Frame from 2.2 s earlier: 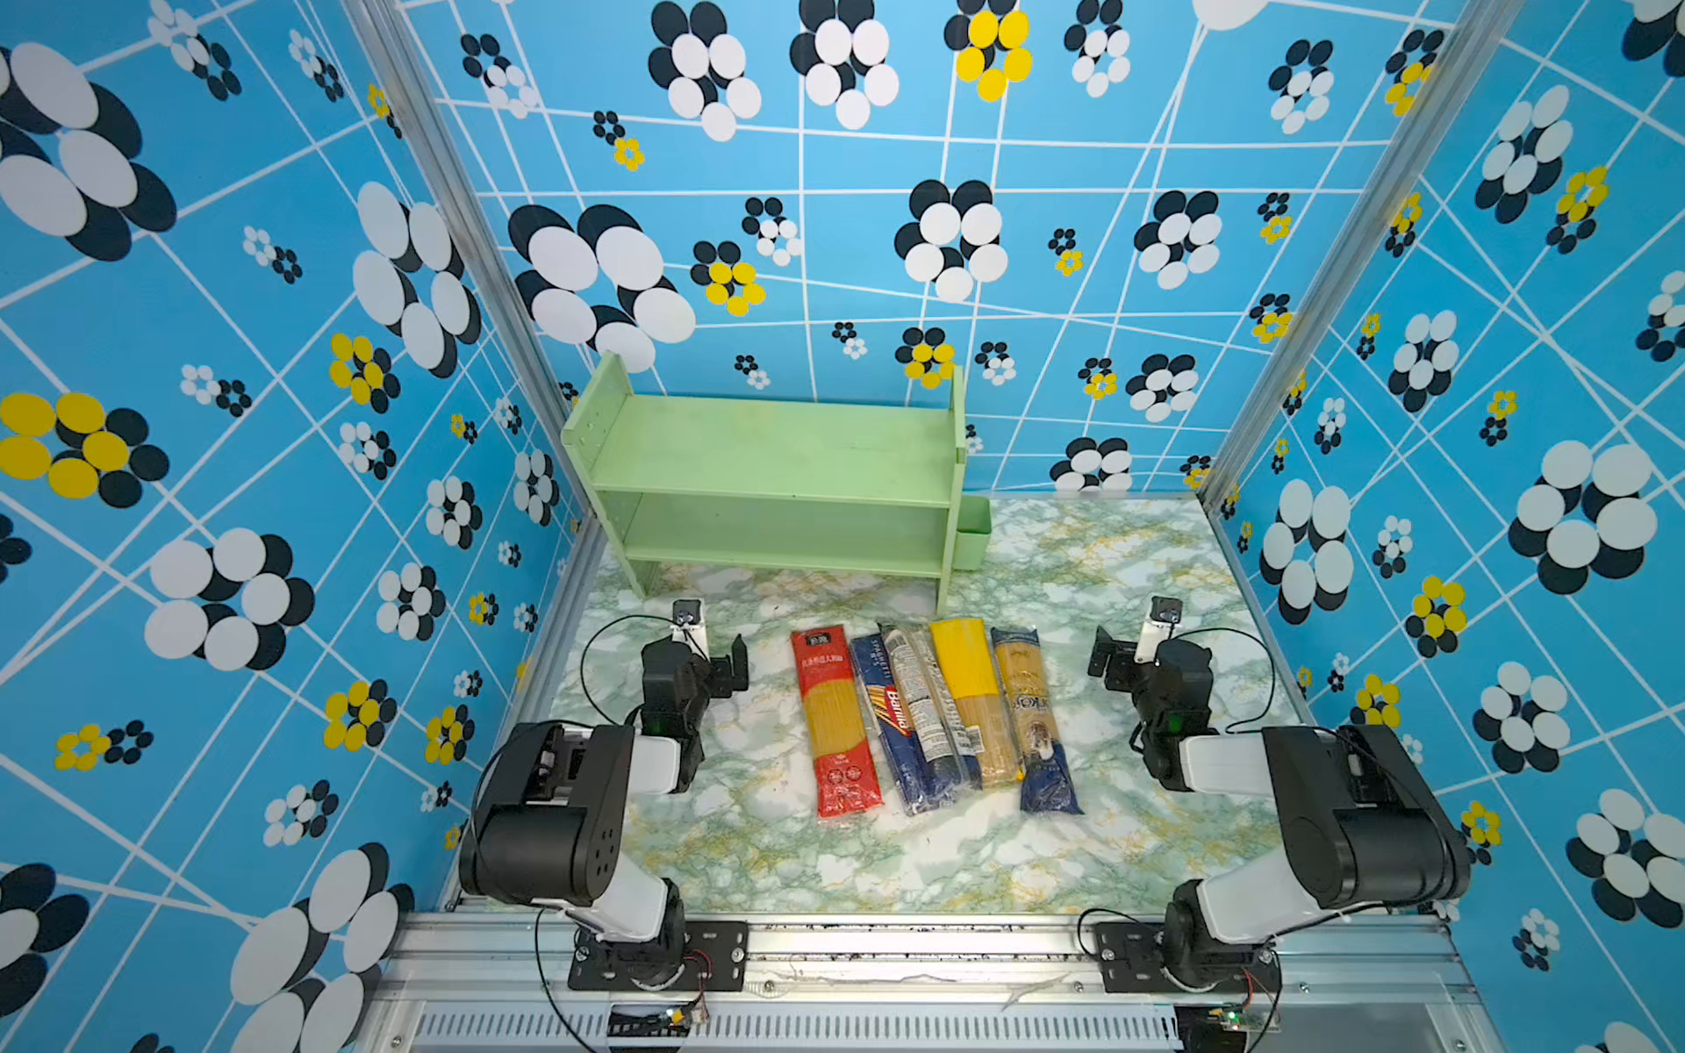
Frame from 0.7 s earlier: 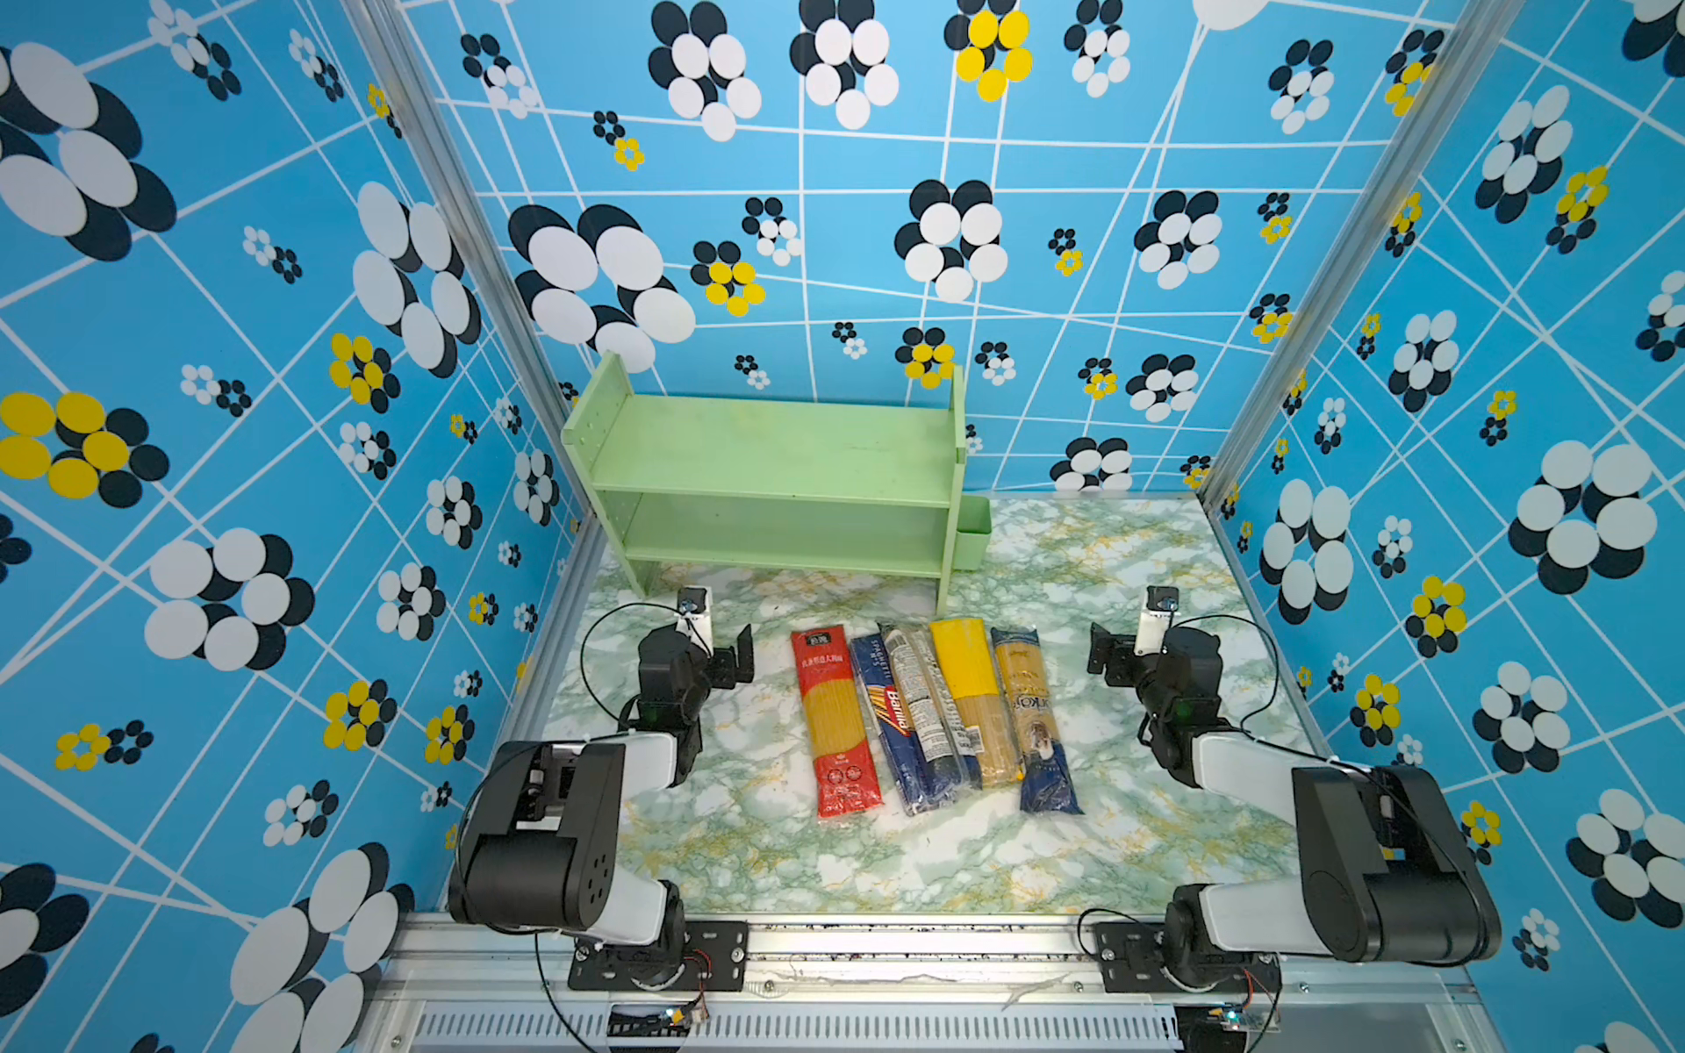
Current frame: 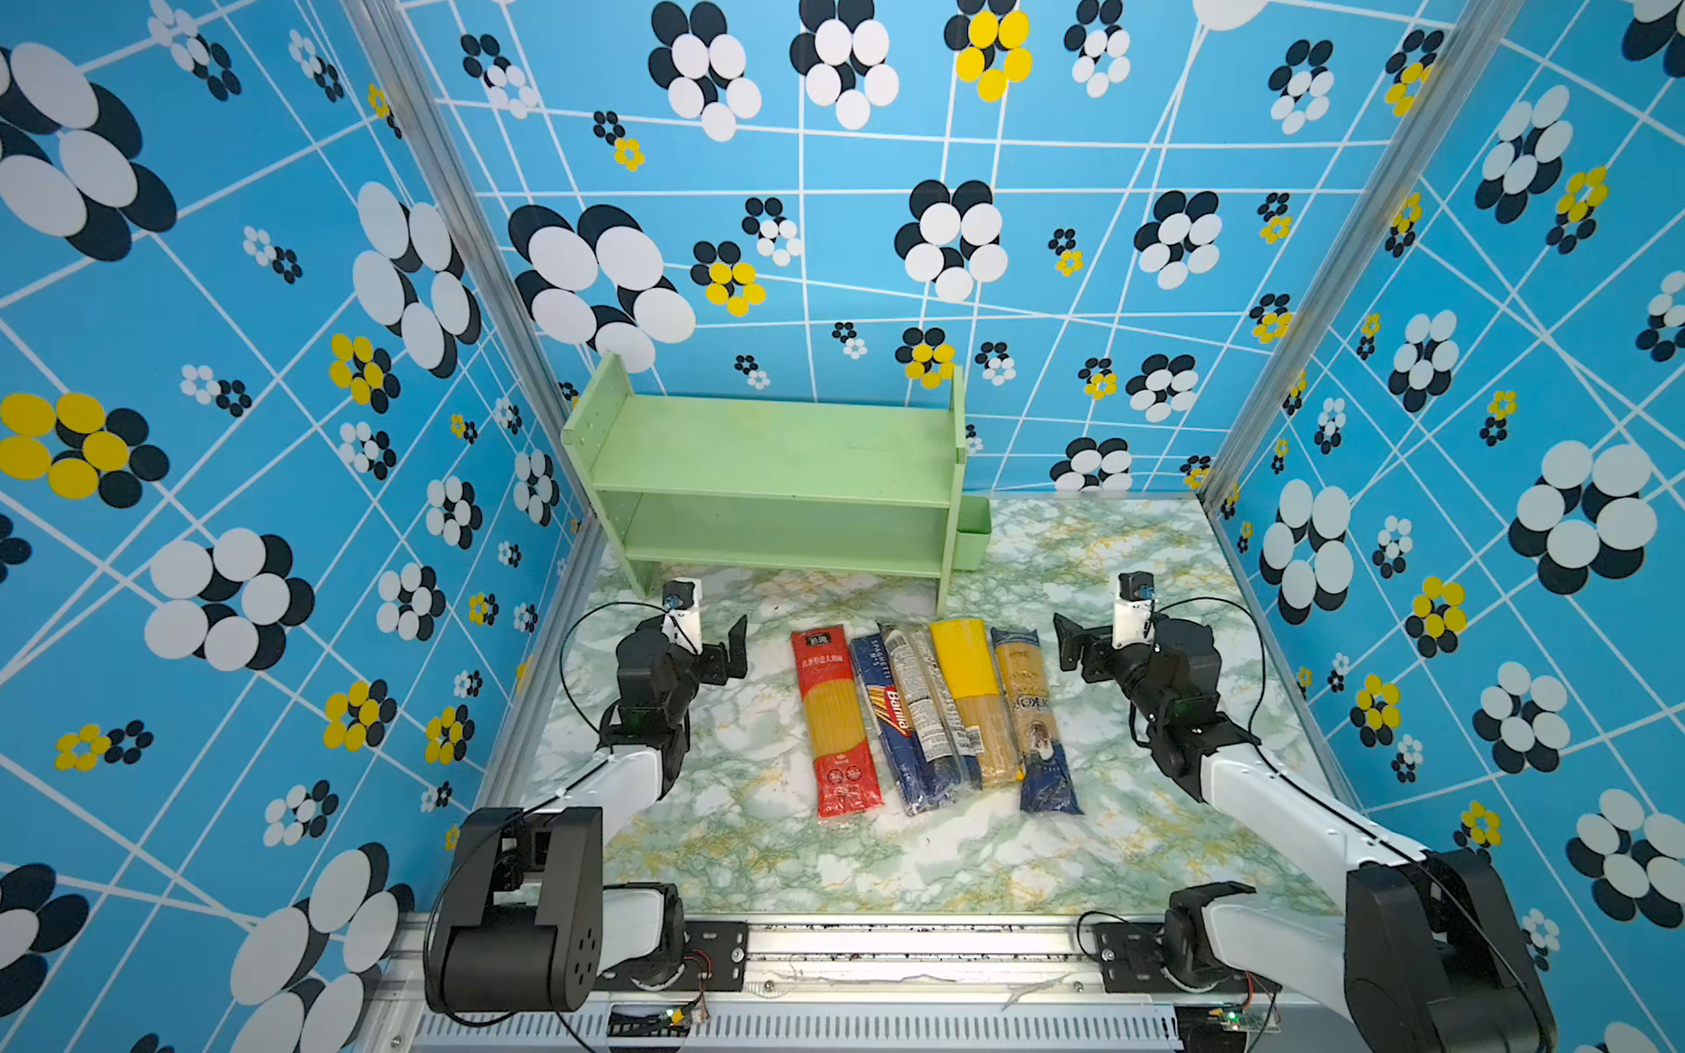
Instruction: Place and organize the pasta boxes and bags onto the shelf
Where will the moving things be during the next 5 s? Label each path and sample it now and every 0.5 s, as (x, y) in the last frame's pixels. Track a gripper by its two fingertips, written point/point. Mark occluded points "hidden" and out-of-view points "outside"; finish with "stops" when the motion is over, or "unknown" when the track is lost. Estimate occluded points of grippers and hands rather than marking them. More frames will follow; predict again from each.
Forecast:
robot's left gripper: (681, 612)/(745, 620) (649, 605)/(714, 614) (639, 581)/(699, 594) (604, 565)/(660, 575) (598, 528)/(646, 542) (592, 519)/(637, 531) (593, 520)/(632, 529) (596, 523)/(630, 529) (598, 524)/(625, 528) (603, 519)/(627, 523) (607, 514)/(625, 518)
robot's right gripper: (1056, 617)/(1117, 608) (1020, 596)/(1078, 582) (981, 598)/(1038, 581) (944, 590)/(1002, 569) (931, 566)/(990, 546) (933, 562)/(994, 544) (933, 559)/(994, 541) (935, 550)/(997, 534) (932, 548)/(992, 534) (933, 534)/(990, 523) (940, 533)/(983, 525)

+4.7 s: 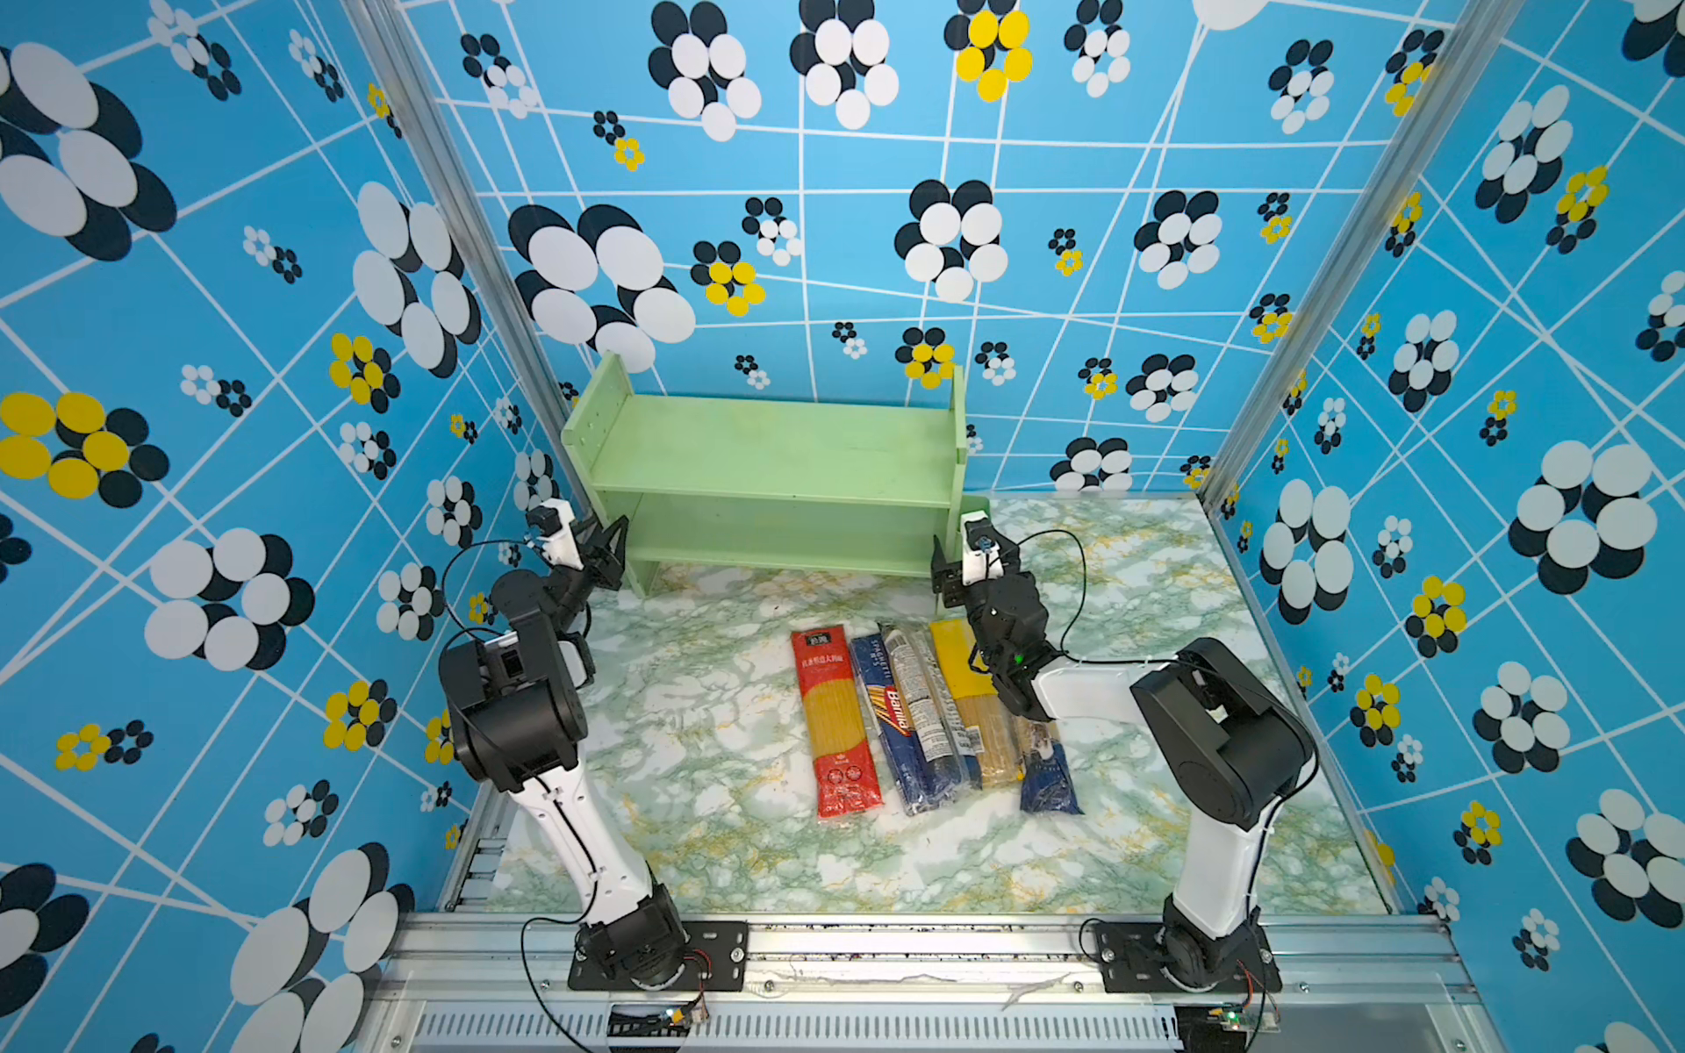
green two-tier shelf: (777, 484) (777, 484) (777, 484) (782, 484) (798, 484) (836, 485) (862, 487) (873, 487) (884, 487) (893, 487) (901, 487)
robot's left gripper: (607, 514)/(628, 519) (609, 514)/(624, 517) (610, 515)/(619, 516) (611, 515)/(620, 516) (632, 518)/(641, 520) (669, 519)/(678, 521) (692, 522)/(701, 525) (708, 528)/(717, 531) (712, 529)/(722, 532) (719, 530)/(729, 533) (723, 533)/(737, 538)
robot's right gripper: (937, 537)/(987, 527) (942, 531)/(978, 524) (942, 532)/(969, 526) (943, 532)/(963, 527) (963, 525)/(979, 522) (1001, 521)/(1016, 519) (1023, 514)/(1039, 513) (1039, 510)/(1055, 509) (1044, 507)/(1060, 506) (1050, 506)/(1066, 505) (1040, 517)/(1074, 515)

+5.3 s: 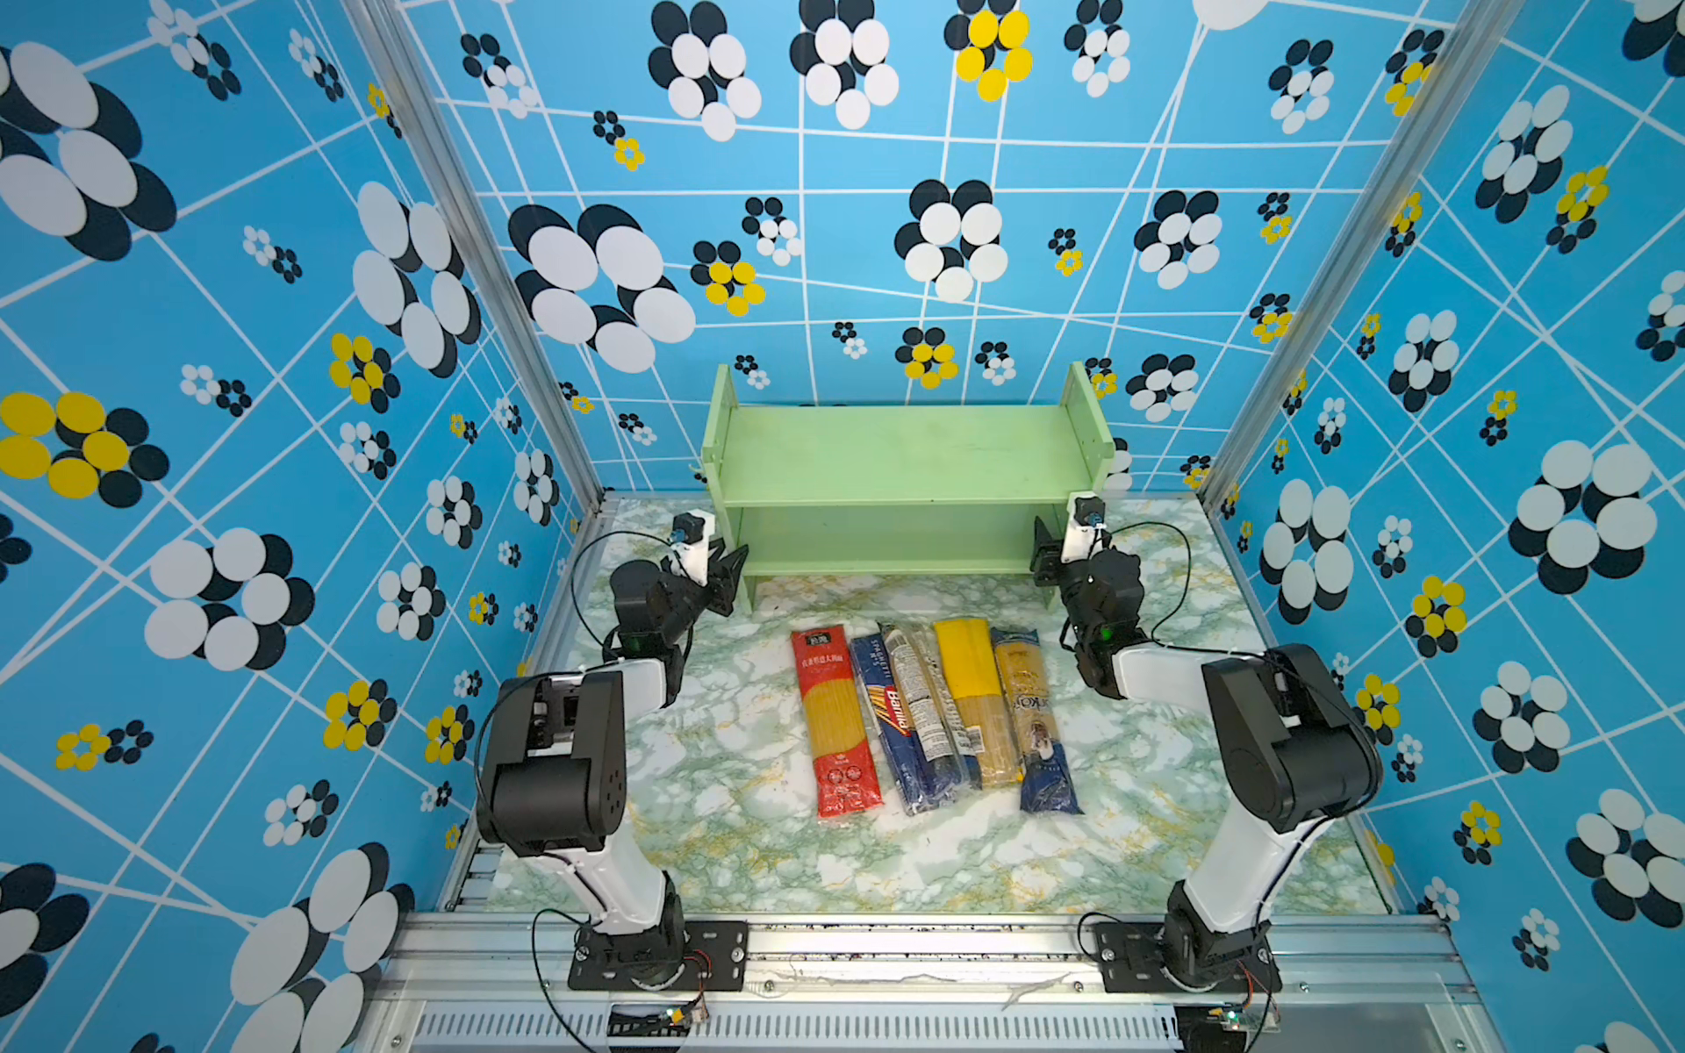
robot's left gripper: (731, 542)/(750, 549) (731, 544)/(760, 556) (728, 546)/(764, 562) (726, 555)/(764, 572) (718, 568)/(761, 584) (742, 606)/(783, 614) (758, 639)/(796, 639) (780, 674)/(817, 674) (791, 705)/(831, 700) (793, 727)/(835, 719) (814, 736)/(861, 728)
robot's right gripper: (1037, 520)/(1076, 517) (1035, 519)/(1079, 516) (1034, 525)/(1087, 522) (1042, 543)/(1098, 537) (1044, 587)/(1100, 578) (1036, 626)/(1090, 623) (1025, 648)/(1076, 648) (1020, 653)/(1072, 652) stops

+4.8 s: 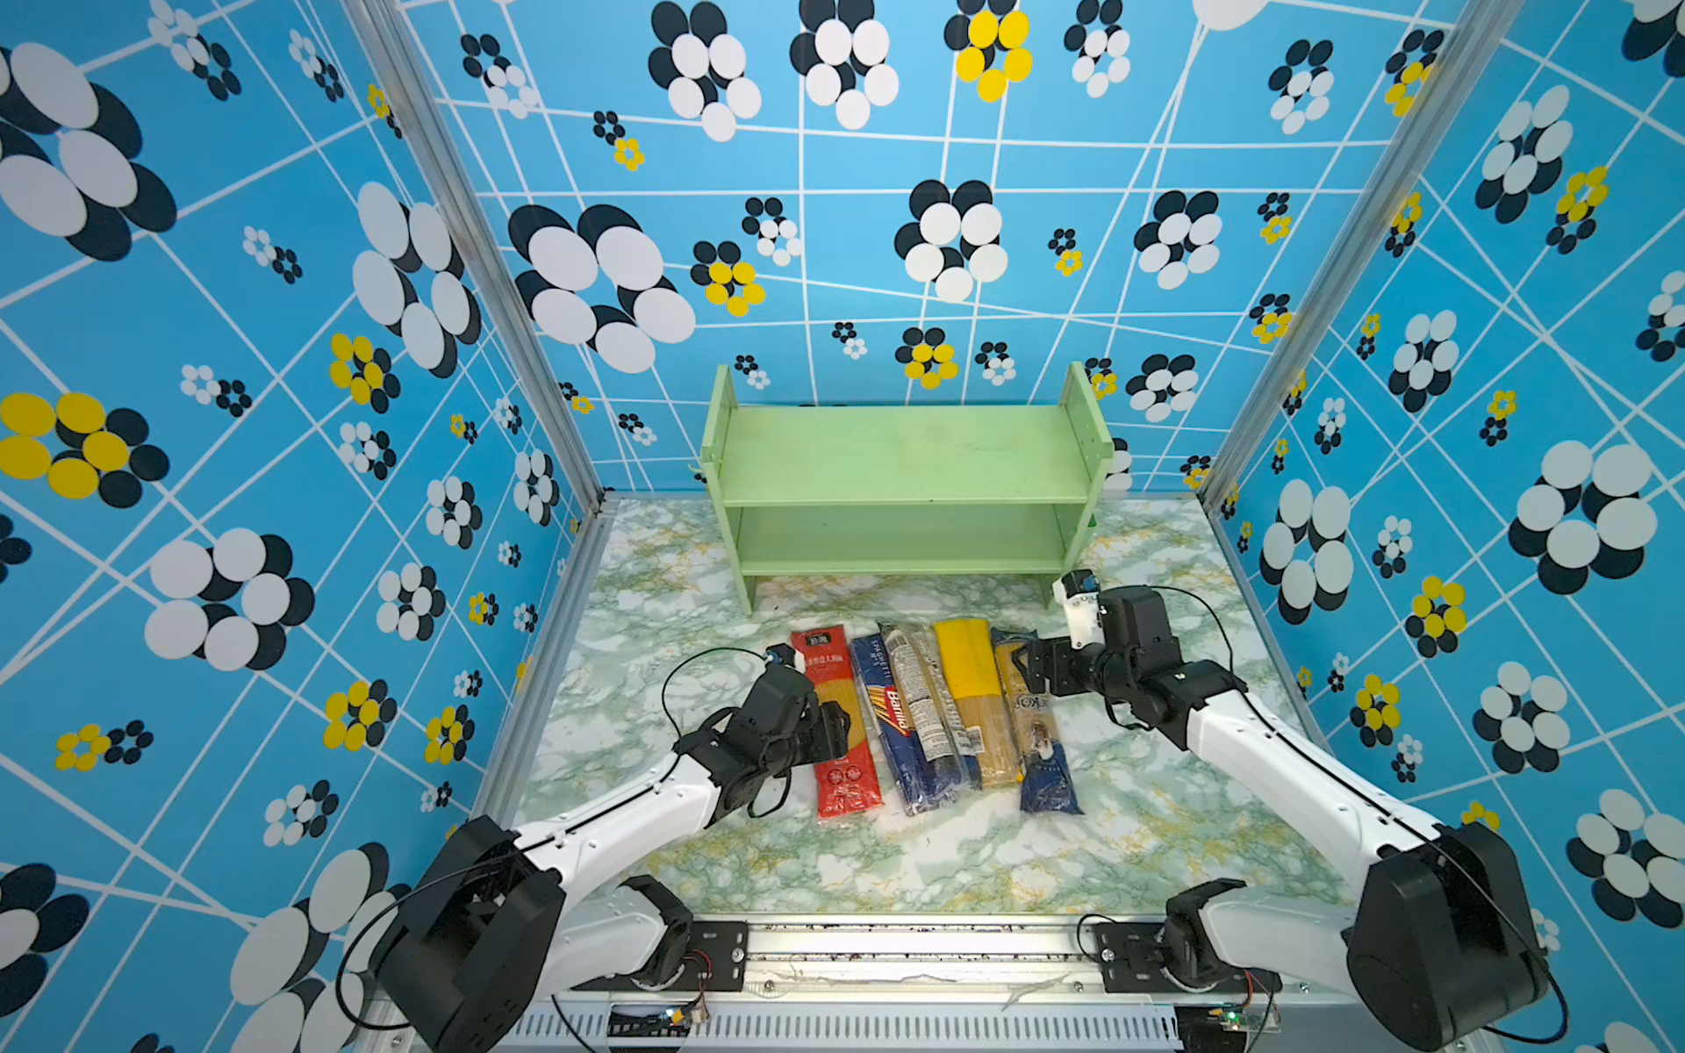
robot's left gripper: (807, 729)/(849, 721) (815, 737)/(864, 730) (803, 741)/(856, 734) (806, 742)/(861, 735) (805, 750)/(870, 741) (803, 759)/(869, 751) (807, 760)/(872, 754) (811, 759)/(871, 754) (809, 758)/(857, 754) (786, 755)/(835, 749) (788, 754)/(840, 747)

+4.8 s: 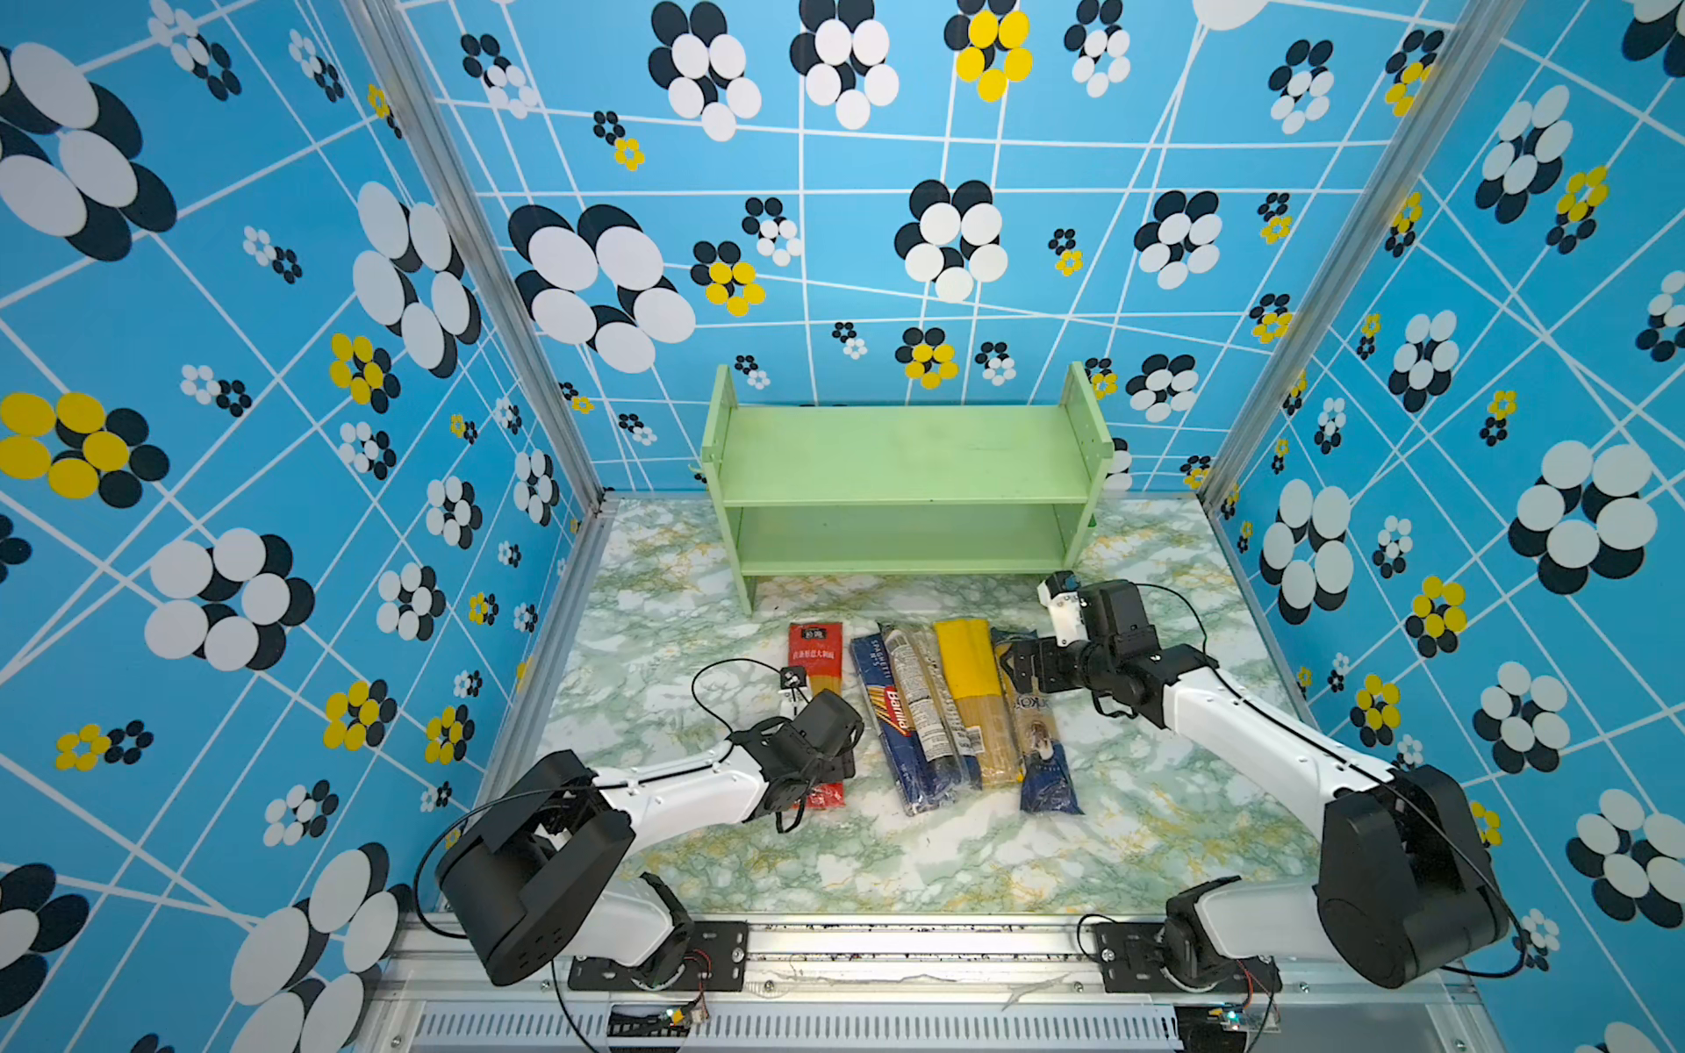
red spaghetti bag: (816, 713) (816, 713) (816, 712) (814, 708) (814, 708) (806, 719) (798, 720) (792, 714) (800, 697) (819, 675) (839, 652)
robot's left gripper: (788, 753)/(841, 746) (789, 756)/(836, 748) (792, 758)/(828, 751) (801, 756)/(824, 749) (803, 752)/(825, 748) (791, 757)/(810, 754) (782, 759)/(799, 757) (779, 752)/(796, 749) (782, 736)/(800, 734) (797, 729)/(814, 728) (801, 684)/(818, 685)

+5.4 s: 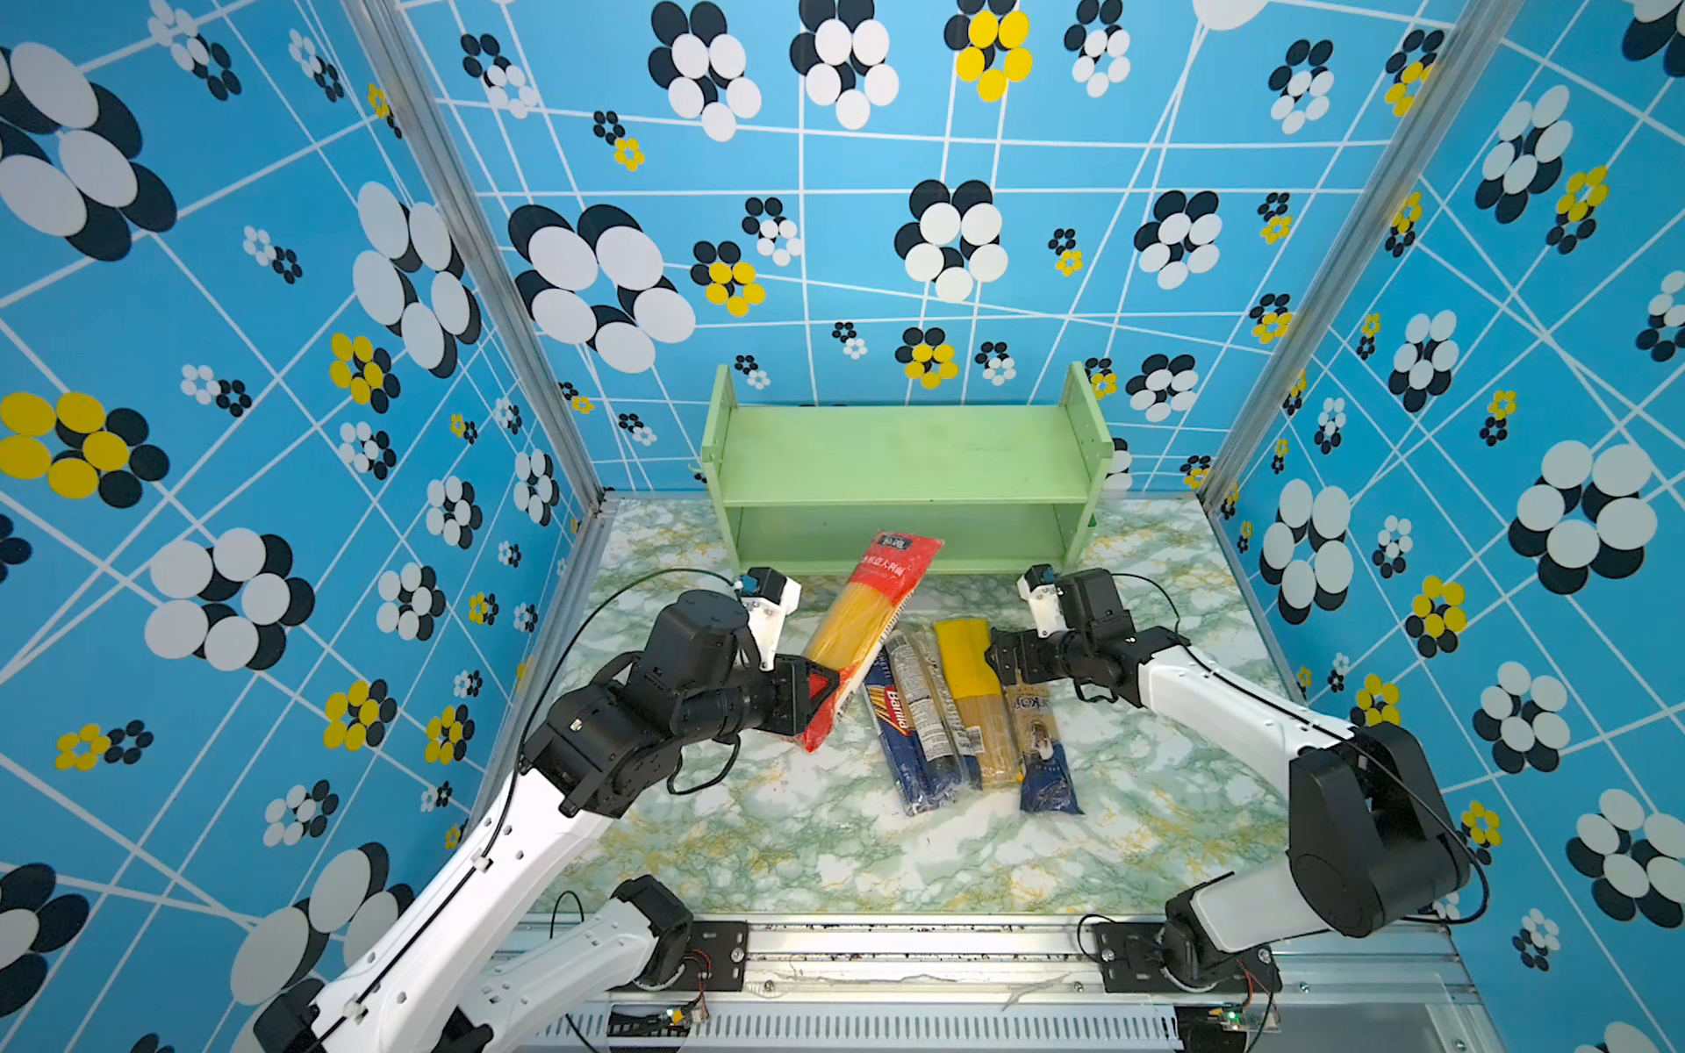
red spaghetti bag: (856, 634) (873, 597) (873, 552) (840, 473) (818, 400) (815, 390) (811, 409) (802, 411) (798, 413) (797, 424) (795, 437)
robot's left gripper: (822, 676)/(838, 677) (836, 650)/(850, 652) (845, 605)/(858, 608) (806, 529)/(822, 529) (806, 448)/(824, 446) (807, 440)/(824, 438) (794, 442)/(812, 440) (787, 447)/(805, 445) (784, 451)/(801, 449) (780, 451)/(800, 448) (772, 439)/(799, 434)

